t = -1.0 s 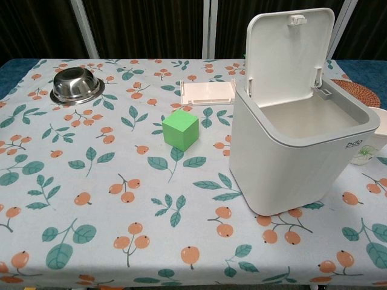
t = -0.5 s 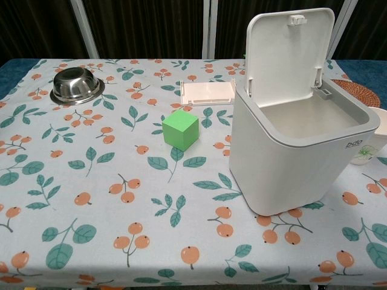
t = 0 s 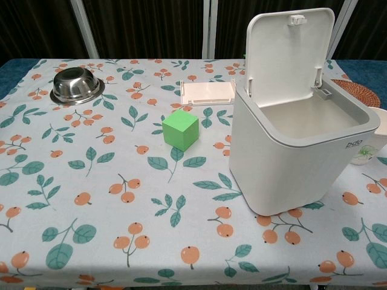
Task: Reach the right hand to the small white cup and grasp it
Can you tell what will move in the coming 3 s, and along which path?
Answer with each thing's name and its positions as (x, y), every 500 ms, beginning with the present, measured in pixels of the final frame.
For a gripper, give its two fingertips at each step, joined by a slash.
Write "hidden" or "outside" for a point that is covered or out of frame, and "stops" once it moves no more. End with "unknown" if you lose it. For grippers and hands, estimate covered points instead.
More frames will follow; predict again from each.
white paper cup with green flower print: (370, 137) (370, 137) (370, 137) (371, 135) (386, 104) (372, 46) (309, 106)
black robot gripper: outside (346, 93)/(381, 154) (346, 98)/(369, 159) (349, 100)/(368, 146) (368, 86)/(386, 122) outside (349, 0)/(370, 101)

